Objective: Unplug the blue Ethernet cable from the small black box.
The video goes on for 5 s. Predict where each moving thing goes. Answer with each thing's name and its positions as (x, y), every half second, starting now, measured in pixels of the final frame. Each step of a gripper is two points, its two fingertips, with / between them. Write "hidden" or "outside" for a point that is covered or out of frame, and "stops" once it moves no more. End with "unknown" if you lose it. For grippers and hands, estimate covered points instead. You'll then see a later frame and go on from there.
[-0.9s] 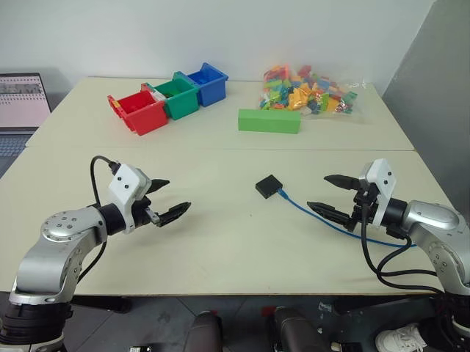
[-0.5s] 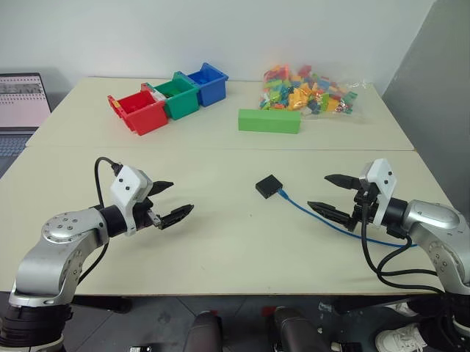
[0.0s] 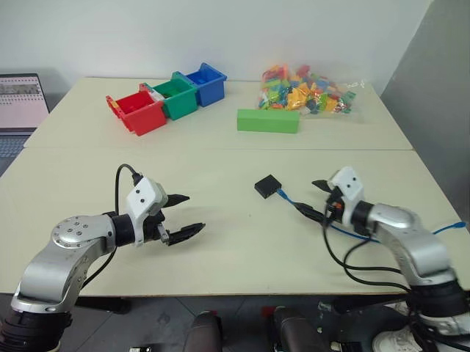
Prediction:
small black box: (268, 186) (268, 186) (262, 188) (237, 190) (223, 201) (222, 203) (224, 212) (225, 220) stops
blue Ethernet cable: (369, 240) (369, 240) (366, 236) (347, 218) (336, 218) (336, 218) (338, 223) (340, 227) stops
left gripper: (189, 198)/(206, 224) (203, 199)/(214, 230) (204, 201)/(216, 226) (216, 197)/(226, 210) (222, 199)/(230, 209) (222, 202)/(229, 210) (225, 212)/(230, 219) (227, 219)/(231, 227) stops
right gripper: (311, 183)/(292, 203) (288, 187)/(271, 200) (277, 188)/(274, 193) (252, 181)/(252, 188) (239, 188)/(239, 197) (240, 189)/(241, 205) (243, 197)/(241, 213) (243, 206)/(240, 220) (242, 211)/(239, 222) stops

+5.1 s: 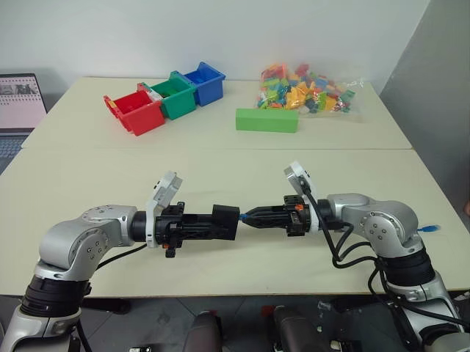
small black box: (225, 222) (225, 226) (229, 233) (221, 232) (224, 223) (226, 221) (226, 221) (225, 221) (208, 204) (204, 187) (198, 165)
blue Ethernet cable: (340, 228) (339, 230) (342, 234) (339, 234) (340, 231) (341, 230) (341, 230) (341, 229) (362, 218) (385, 195) (385, 197)
left gripper: (227, 221)/(231, 230) (226, 225)/(231, 234) (229, 232)/(234, 240) (222, 230)/(226, 239) (226, 221)/(231, 230) (228, 219)/(233, 228) (228, 219)/(233, 228) (226, 220)/(231, 228) (208, 204)/(214, 211) (203, 187)/(210, 193) (196, 164)/(204, 169)
right gripper: (245, 213)/(242, 221) (244, 218)/(242, 225) (250, 225)/(248, 233) (252, 216)/(251, 226) (248, 207)/(243, 221) (243, 206)/(239, 221) (242, 210)/(240, 218) (244, 212)/(242, 216) (267, 190)/(266, 193) (287, 152)/(280, 160) (270, 145)/(253, 164)

